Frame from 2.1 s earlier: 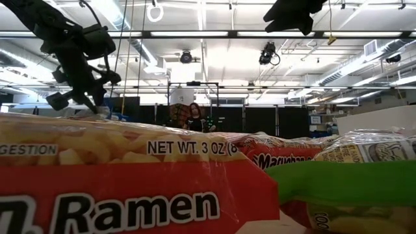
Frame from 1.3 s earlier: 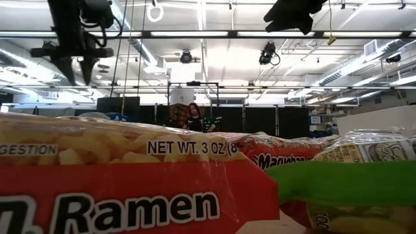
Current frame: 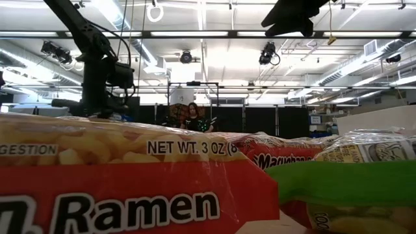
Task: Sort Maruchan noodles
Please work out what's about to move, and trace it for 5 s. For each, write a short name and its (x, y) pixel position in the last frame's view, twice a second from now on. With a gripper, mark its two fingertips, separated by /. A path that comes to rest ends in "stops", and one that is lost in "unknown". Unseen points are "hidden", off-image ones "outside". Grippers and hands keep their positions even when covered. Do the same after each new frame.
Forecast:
robot's left gripper: (83, 137)/(96, 138) (89, 140)/(102, 141) (84, 133)/(103, 135) (85, 119)/(107, 119) (140, 66)/(154, 55) (168, 32)/(178, 13) (186, 13)/outside (227, 6)/outside outside outside outside
robot's right gripper: (262, 26)/(266, 36) (274, 51)/(278, 57) (273, 103)/(273, 101) (269, 142)/(268, 135) (257, 131)/(257, 131) (239, 65)/(239, 65) outside outside outside outside outside

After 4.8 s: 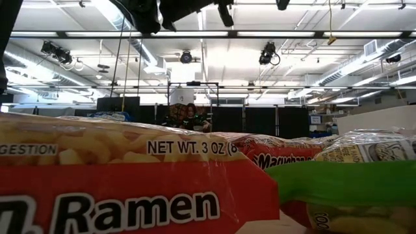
blue and white snack pouch: hidden hidden (89, 83) (90, 101) (90, 107) (81, 114) (82, 117) stops
robot's left gripper: outside (208, 13)/(210, 8) (97, 74)/(102, 74) (97, 104)/(101, 103) (101, 111)/(104, 110) (94, 126)/(97, 125) (92, 128)/(96, 125) (92, 122)/(100, 115) (87, 118)/(98, 113) (83, 119)/(99, 115) (67, 119)/(85, 118)
robot's right gripper: outside outside outside outside/(277, 7) (280, 5)/(278, 17) (280, 3)/(279, 16) (271, 11)/(270, 21) (260, 13)/(261, 23) (263, 17)/(263, 27) stops

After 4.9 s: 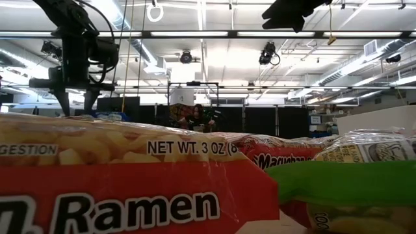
pink and green ramen packet: hidden hidden hidden hidden hidden hidden hidden hidden hidden (385, 83) (407, 109)
robot's left gripper: (68, 119)/(85, 119) (68, 117)/(91, 116) (81, 78)/(102, 75) (83, 43)/(98, 30) outside outside outside outside outside outside outside
robot's right gripper: (262, 18)/(263, 28) (269, 23)/(270, 29) (262, 50)/(256, 54) (255, 100)/(245, 95) (234, 93)/(231, 89) (251, 95)/(245, 90) (259, 147)/(253, 137) (247, 143)/(247, 143) (319, 59)/(318, 59) (413, 50)/(412, 50) outside

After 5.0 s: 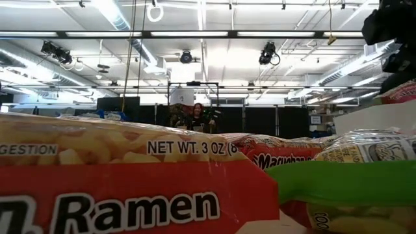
pink and green ramen packet: (407, 109) hidden hidden hidden (364, 122) (365, 121) (368, 122) (377, 118) (382, 96) (355, 101) (338, 113)
white plastic bin: (387, 134) (387, 133) (381, 133) (375, 133) (370, 132) (370, 131) (372, 131) (384, 129) (393, 119) (376, 126) (366, 134)
red Maruchan ramen packet: (273, 159) (273, 159) (273, 159) (273, 159) (273, 159) (273, 159) (273, 159) (273, 159) (273, 159) (266, 158) (264, 157)
robot's left gripper: outside outside outside (232, 6)/outside (243, 60)/(257, 47) (250, 97)/(263, 94) (311, 111)/(336, 108) (332, 139)/(364, 140) (340, 134)/(373, 136) (313, 136)/(340, 141) (295, 133)/(313, 140)
robot's right gripper: outside outside (391, 55)/(391, 56) (382, 90)/(381, 91) (402, 110)/(397, 115) (406, 101)/(391, 108) (379, 112)/(369, 113) (396, 161)/(384, 159) (392, 149)/(378, 150) (357, 155)/(345, 154) (352, 144)/(342, 142)

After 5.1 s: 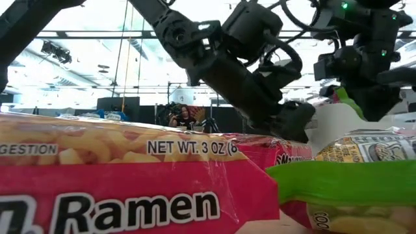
pink and green ramen packet: (335, 116) (326, 121) stops
pink and green ramen packet: hidden hidden hidden hidden hidden (315, 87) (361, 60) (361, 91) (352, 104) (367, 109) (378, 114)
robot's left gripper: (291, 133)/(308, 140) (251, 91)/(264, 92) (221, 62)/(229, 59) (186, 20)/(194, 16) outside outside outside (223, 16)/(235, 8) (253, 47)/(268, 38) (258, 55)/(273, 46) (277, 87)/(293, 81)
robot's right gripper: (356, 138)/(344, 136) (323, 99)/(323, 99) (334, 129)/(327, 126) (343, 141)/(339, 141) (329, 141)/(329, 140) (313, 75)/(313, 75) (354, 45)/(354, 45) (351, 76)/(351, 76) (336, 92)/(338, 95) (346, 61)/(347, 73) (402, 102)/(389, 105)

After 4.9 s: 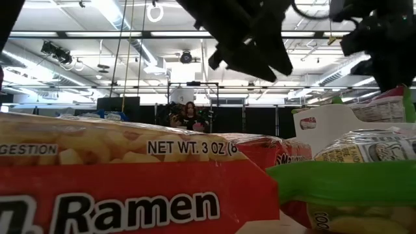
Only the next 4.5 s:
pink and green ramen packet: (326, 121) (332, 120) (337, 119) (336, 116) (336, 113) (333, 110) (328, 107) (323, 104) stops
pink and green ramen packet: (378, 113) (378, 115) (378, 117) (375, 118) (372, 118) (369, 116) (367, 113) (365, 109) stops
white plastic bin: (356, 136) (361, 136) (365, 136) (365, 136) (365, 135) (364, 134) (362, 134) (359, 134) stops
robot's left gripper: (274, 78)/(290, 72) (282, 133)/(296, 137) (309, 129)/(324, 134) (306, 123)/(321, 128) (306, 132)/(321, 136) (310, 133)/(326, 137) (308, 130)/(324, 134) (291, 125)/(304, 128) (247, 77)/(253, 73) (160, 38)/(160, 20)
robot's right gripper: (403, 97)/(391, 100) (397, 129)/(383, 129) (389, 144)/(376, 145) (415, 121)/(402, 123) outside (395, 158)/(378, 157) (380, 155)/(367, 155) (412, 149)/(379, 150) (410, 78)/(374, 85) outside

